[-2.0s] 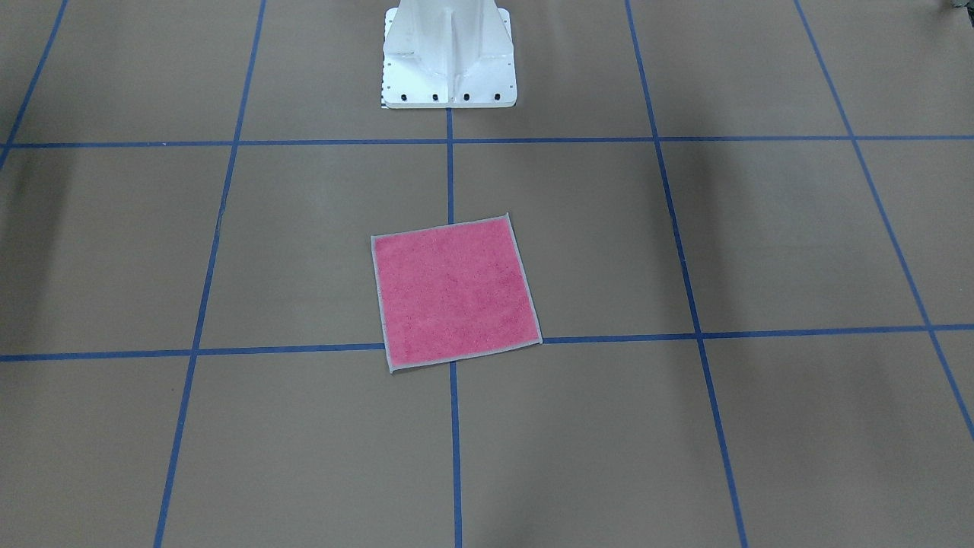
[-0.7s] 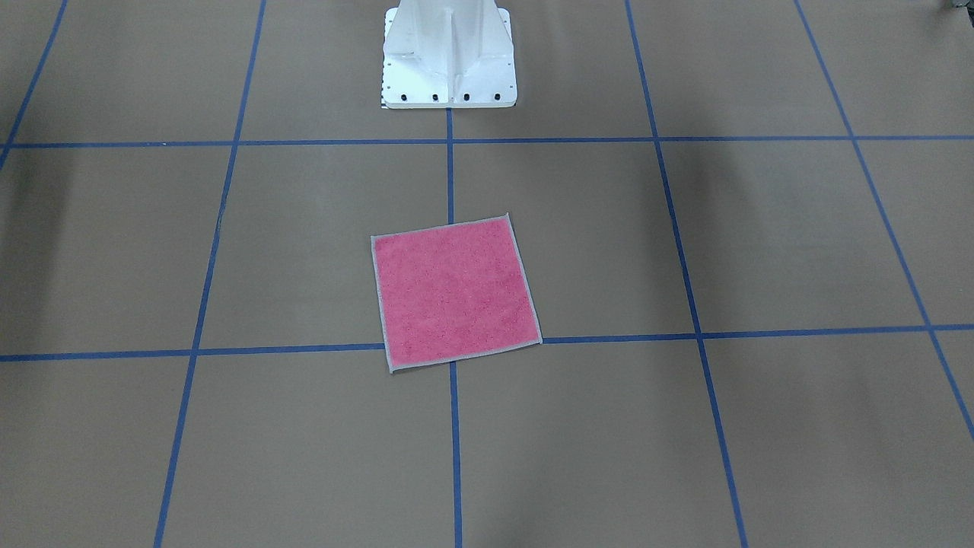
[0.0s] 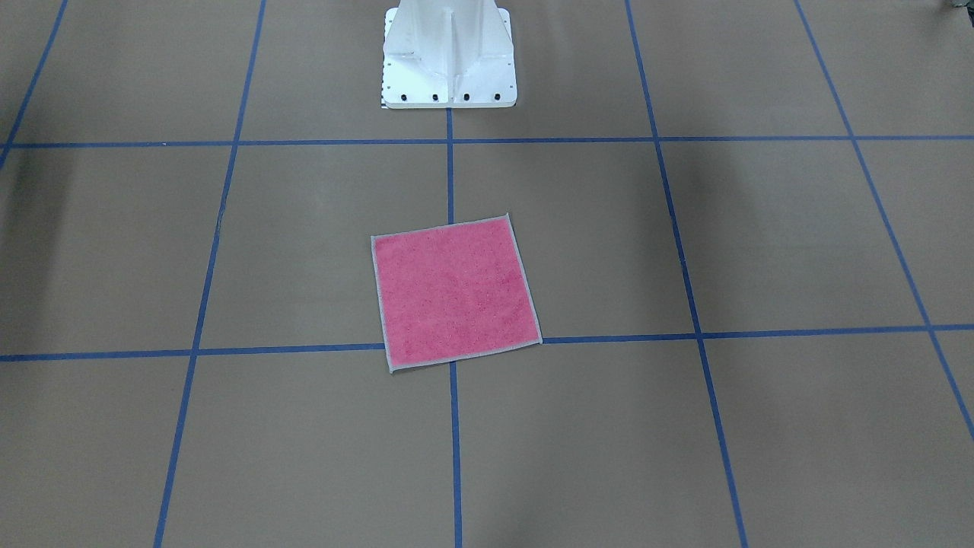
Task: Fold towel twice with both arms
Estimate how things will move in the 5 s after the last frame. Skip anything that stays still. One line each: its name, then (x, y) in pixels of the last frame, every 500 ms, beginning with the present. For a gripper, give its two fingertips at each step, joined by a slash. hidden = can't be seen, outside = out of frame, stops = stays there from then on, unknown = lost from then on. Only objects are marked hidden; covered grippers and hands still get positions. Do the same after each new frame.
robot's left gripper: outside outside/(936, 225) (861, 263)/(811, 250) (718, 258)/(672, 255) (614, 233)/(571, 238) (554, 218)/(515, 226) (525, 222)/(490, 233) (514, 227)/(489, 236) (510, 222)/(487, 229) (512, 219)/(491, 226) (505, 221)/(496, 224)
robot's right gripper: outside outside (5, 267)/outside (103, 255)/(48, 256) (174, 259)/(123, 253) (255, 257)/(211, 247) (308, 250)/(269, 237) (320, 247)/(280, 235) stops

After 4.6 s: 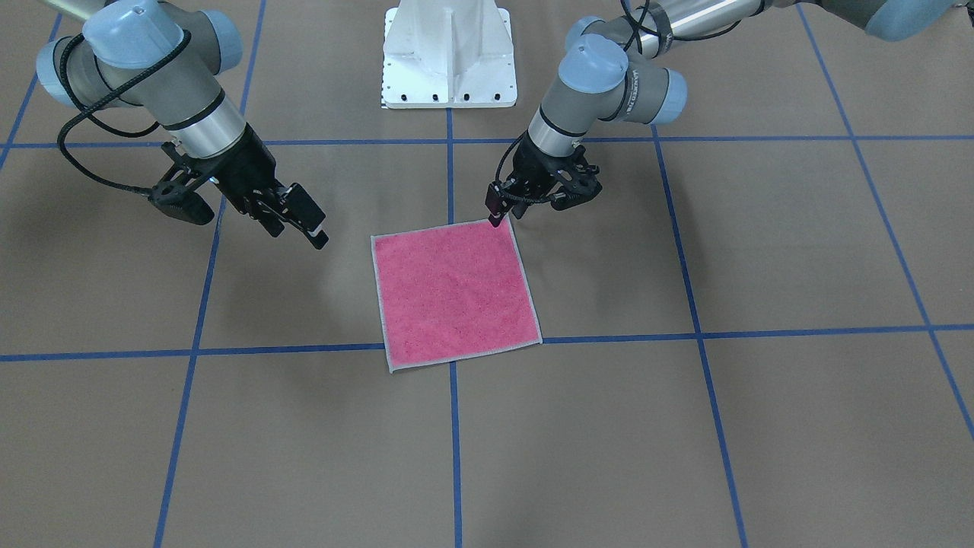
robot's right gripper: (323, 246)/(283, 234) (323, 246)/(283, 234) (323, 246)/(283, 234) (328, 245)/(287, 233) (353, 238)/(314, 226) (381, 232)/(350, 219) (387, 237)/(365, 226) (385, 240)/(367, 231) (384, 244)/(369, 237) stops

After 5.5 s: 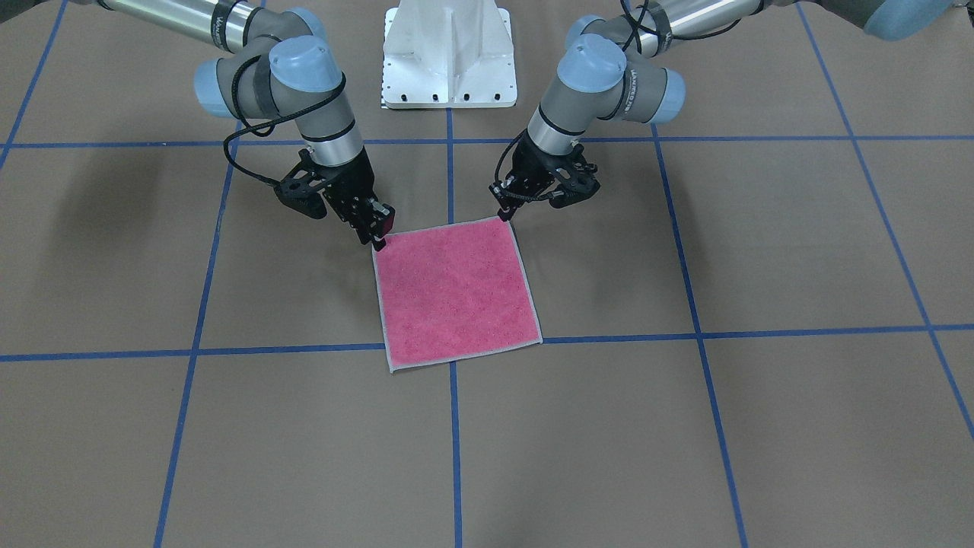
robot's left gripper: (501, 221)/(501, 221) (500, 220)/(500, 220) (500, 220)/(500, 220) (500, 220)/(500, 220) (499, 219)/(498, 219) (499, 217)/(498, 217) (502, 212)/(502, 212) (508, 212)/(508, 212) (516, 223)/(516, 223) (513, 230)/(513, 230) (513, 237)/(512, 237)
robot's right gripper: (381, 248)/(369, 242) (382, 248)/(373, 243) (383, 248)/(373, 243) (381, 247)/(375, 245) (380, 244)/(380, 244) (381, 234)/(381, 234) (384, 219)/(384, 219) (384, 215)/(384, 215) (378, 225)/(378, 225) (374, 234)/(374, 234) (371, 242)/(370, 242)

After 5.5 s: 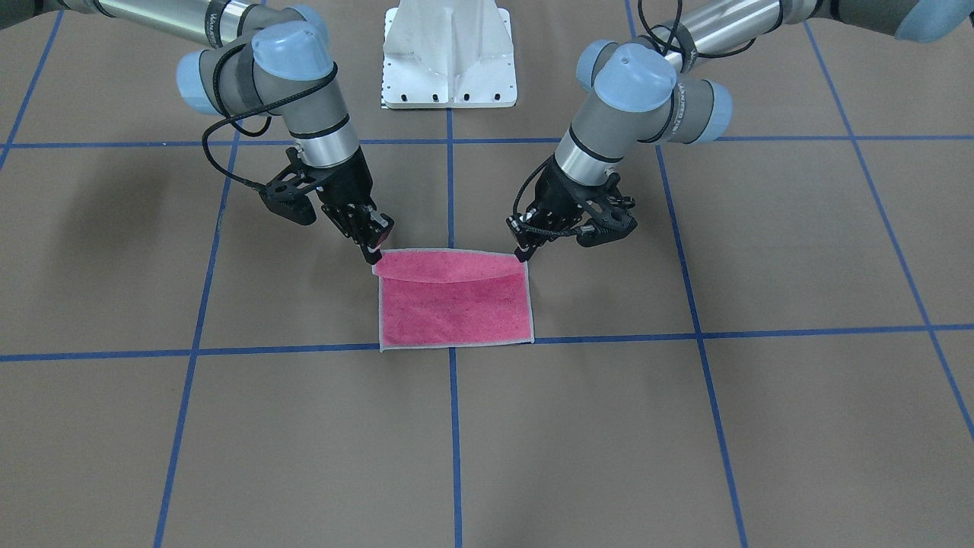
pink and grey towel: (453, 298) (454, 303) (455, 307) (455, 311) (455, 312) (455, 313) (453, 315) stops
robot's left gripper: (519, 260)/(519, 260) (524, 281)/(524, 281) (527, 294)/(527, 294) (529, 300)/(529, 300) (531, 305)/(531, 305) (530, 312)/(530, 312) (538, 323)/(525, 328) (559, 343)/(536, 355) (564, 346)/(537, 359) (563, 330)/(520, 344) (565, 308)/(519, 314)
robot's right gripper: (375, 261)/(375, 261) (373, 271)/(373, 271) (380, 280)/(380, 280) (377, 287)/(377, 287) (378, 289)/(378, 289) (382, 294)/(382, 294) (376, 302)/(376, 302) (370, 328)/(364, 324) (381, 353)/(345, 331) (357, 364)/(308, 343) (252, 379)/(193, 369)

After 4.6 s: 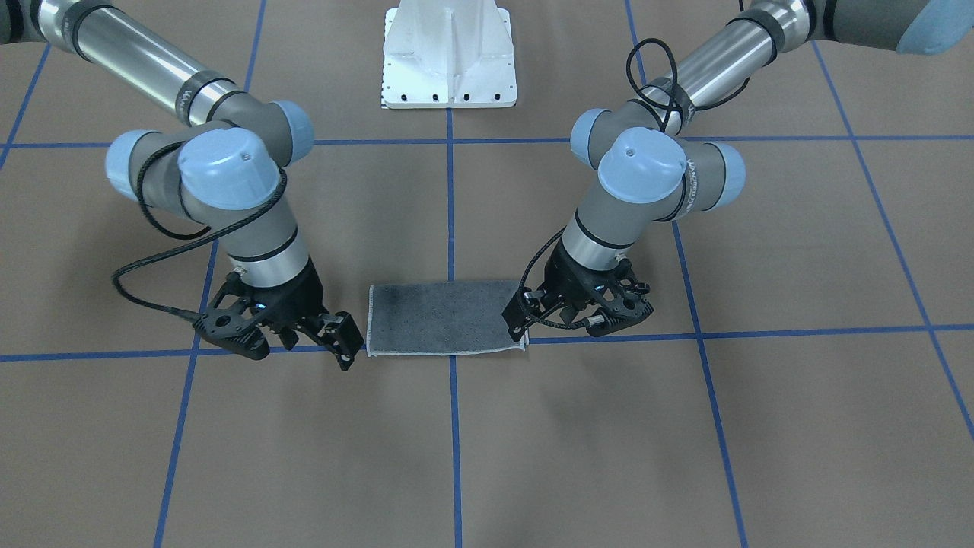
robot's left gripper: (562, 322)/(514, 336) (567, 303)/(522, 306) (552, 289)/(510, 293) (545, 287)/(505, 295) (538, 285)/(501, 294) (526, 282)/(493, 289) (524, 284)/(493, 292) (524, 286)/(496, 293) stops
robot's right gripper: (338, 368)/(286, 349) (209, 382)/(147, 376) (48, 383)/outside outside outside stops

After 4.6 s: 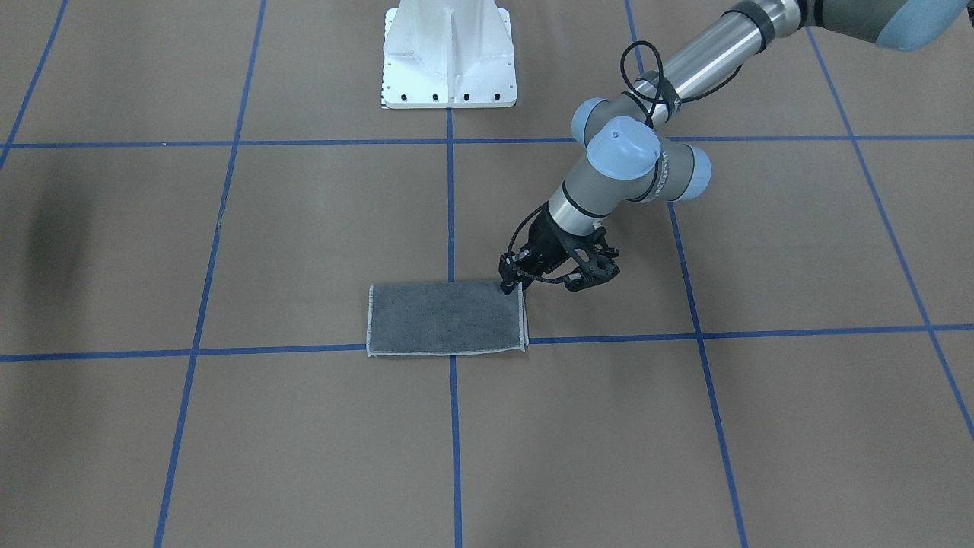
pink and grey towel: (447, 318) (447, 318) (447, 318) (447, 318) (447, 318) (447, 318) (447, 318) (457, 315) (478, 309) (500, 303) (504, 301)
robot's left gripper: (518, 289)/(503, 293) (518, 289)/(503, 292) (518, 290)/(505, 293) (518, 290)/(506, 293) (515, 289)/(506, 291) (513, 289)/(507, 290) (512, 290)/(509, 290) (508, 289)/(507, 290) (533, 287)/(532, 287) (568, 275)/(567, 275) (562, 271)/(561, 271)

